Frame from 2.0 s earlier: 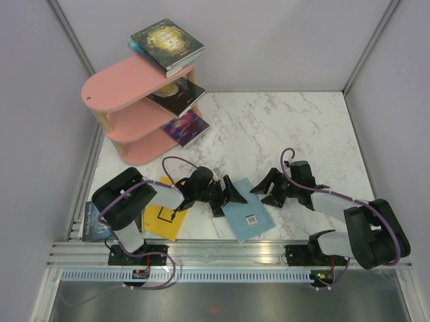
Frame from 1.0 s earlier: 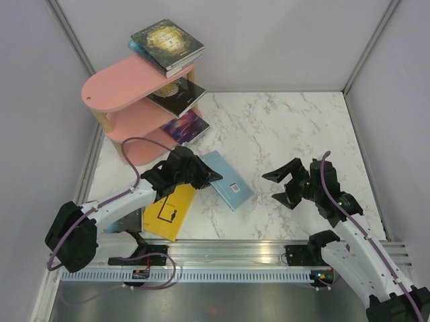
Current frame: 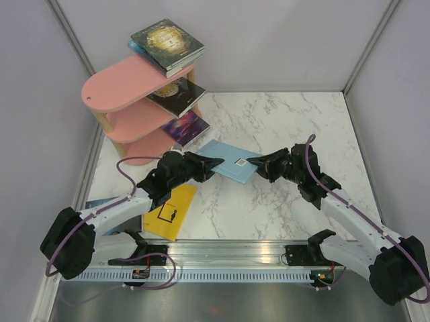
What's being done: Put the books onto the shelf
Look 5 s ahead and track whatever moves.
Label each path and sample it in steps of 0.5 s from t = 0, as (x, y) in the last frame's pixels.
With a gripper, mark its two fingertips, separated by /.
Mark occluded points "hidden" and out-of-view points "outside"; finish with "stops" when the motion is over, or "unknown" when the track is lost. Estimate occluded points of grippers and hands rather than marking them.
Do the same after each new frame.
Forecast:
light blue book: (230, 160) (232, 156) (214, 142) (192, 127) (188, 125) (186, 126) stops
yellow book: (169, 209) (169, 209) (169, 209) (169, 209) (169, 209) (169, 209) (169, 209) (169, 209) (168, 209) (175, 211) (201, 215)
robot's left gripper: (223, 163)/(223, 161) (211, 185)/(217, 168) (171, 191)/(186, 178) (159, 190)/(177, 179) (153, 193)/(172, 181) (148, 197)/(165, 183) (152, 206)/(171, 192) (146, 204)/(164, 189) (142, 201)/(162, 191) (155, 200)/(172, 190) (186, 208)/(198, 196)
robot's right gripper: (248, 161)/(249, 163) (249, 155)/(249, 155) (233, 140)/(233, 141) (210, 125)/(210, 126) (197, 122)/(197, 122) (193, 118)/(195, 131) (212, 145)/(219, 158) (203, 200)/(216, 206) (197, 211)/(210, 216) (185, 212)/(196, 218) (198, 212)/(206, 219)

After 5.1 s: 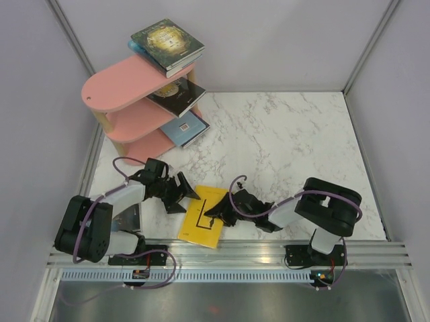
yellow book: (205, 216) (223, 209) (208, 201) (197, 198) (196, 185) (193, 171) (190, 156) (190, 134) (183, 108) (180, 103) (180, 101)
robot's left gripper: (187, 210)/(199, 199) (189, 205)/(200, 194) (199, 189)/(205, 182) (200, 185)/(202, 180) (195, 168)/(199, 163) (191, 161)/(194, 153) (175, 153)/(178, 143) (163, 153)/(174, 136) (151, 158)/(166, 141) (146, 158)/(161, 142) (151, 161)/(165, 146)
robot's right gripper: (206, 214)/(210, 218) (227, 207)/(228, 208) (206, 201)/(207, 202) (197, 199)/(198, 200) (202, 193)/(201, 204) (211, 182)/(209, 194) (197, 170)/(197, 171) (212, 130)/(212, 132) (196, 113)/(197, 114) (190, 89)/(195, 106) (200, 103)/(205, 120)

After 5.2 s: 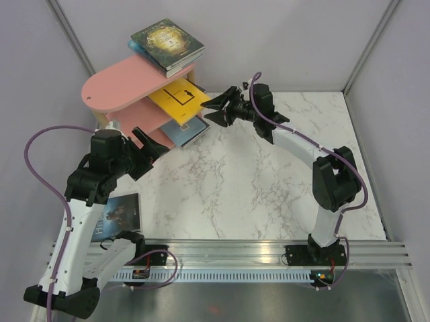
dark blue illustrated book: (110, 218) (110, 218) (110, 218) (110, 218) (110, 218) (110, 218) (110, 218) (110, 218) (110, 218) (131, 219) (167, 221)
robot's left gripper: (153, 164)/(167, 149) (151, 165)/(165, 151) (151, 166)/(165, 151) (148, 167)/(163, 152) (136, 175)/(156, 160) (117, 207)/(130, 187) (98, 209)/(107, 189) (72, 209)/(84, 190) (79, 214)/(88, 194) (97, 201)/(104, 181) (138, 203)/(147, 183)
robot's right gripper: (202, 106)/(205, 116) (197, 114)/(198, 115) (193, 108)/(193, 109) (189, 102)/(189, 102) (197, 134)/(205, 143) (214, 179)/(226, 186) (214, 189)/(227, 195) (213, 195)/(226, 201) (213, 197)/(226, 203) (215, 191)/(228, 198) (216, 189)/(229, 196)

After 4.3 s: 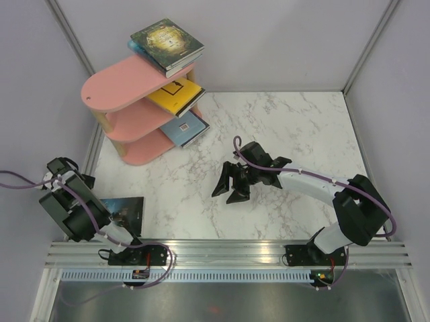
dark blue illustrated book: (114, 219) (150, 220) (185, 221) (206, 222) (226, 222) (234, 222) (230, 221) (215, 209) (207, 196) (205, 185) (203, 174)
robot's left gripper: (84, 209)/(91, 189) (125, 199)/(132, 179) (160, 206)/(172, 189) (208, 196)/(223, 183) (219, 177)/(238, 170) (186, 231)/(205, 226) (213, 222)/(226, 213) (214, 211)/(216, 209) (197, 188)/(199, 185) (201, 177)/(202, 174) (202, 176)/(202, 173)
robot's right gripper: (213, 195)/(226, 201) (216, 190)/(229, 197) (215, 188)/(228, 194) (225, 174)/(237, 181) (244, 173)/(256, 180) (249, 202)/(262, 210) (237, 212)/(247, 220) (238, 208)/(250, 219) (242, 187)/(248, 201) (238, 182)/(242, 198) (222, 178)/(222, 181)

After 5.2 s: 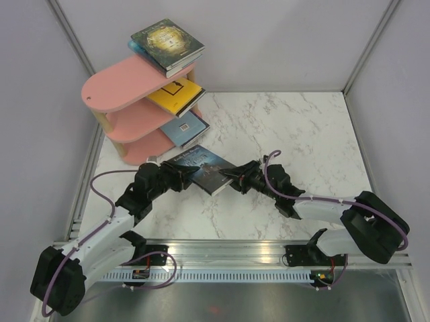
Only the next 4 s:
dark blue illustrated book: (202, 169) (196, 151) (186, 138) (181, 125) (183, 121) (186, 125) stops
robot's left gripper: (199, 172)/(199, 168) (183, 197)/(195, 184) (166, 207)/(182, 196) (161, 207)/(179, 197) (160, 207)/(178, 196) (160, 208)/(177, 197) (159, 208)/(176, 197) (145, 186)/(165, 176) (144, 177)/(166, 170)
robot's right gripper: (220, 172)/(220, 175) (217, 159)/(218, 163) (197, 135)/(198, 138) (195, 120)/(196, 124) (191, 112)/(194, 123) (200, 121)/(204, 133) (204, 127)/(208, 138) (223, 138)/(234, 142) (248, 173)/(262, 176)

